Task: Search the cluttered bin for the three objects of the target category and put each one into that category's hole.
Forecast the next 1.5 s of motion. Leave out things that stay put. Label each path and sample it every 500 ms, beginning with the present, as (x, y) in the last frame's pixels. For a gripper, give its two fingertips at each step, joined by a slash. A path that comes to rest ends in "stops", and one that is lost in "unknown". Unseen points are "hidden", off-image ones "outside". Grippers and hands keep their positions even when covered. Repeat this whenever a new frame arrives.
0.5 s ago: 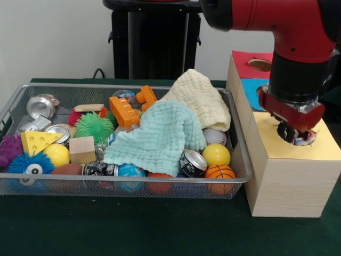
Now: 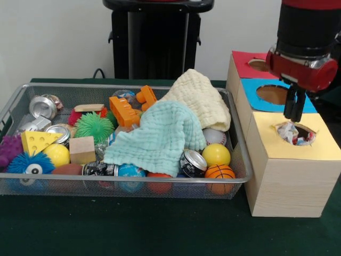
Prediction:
gripper: (285, 121)/(285, 121) (298, 102)/(298, 102) (277, 96)/(277, 96) (262, 95)/(262, 95)

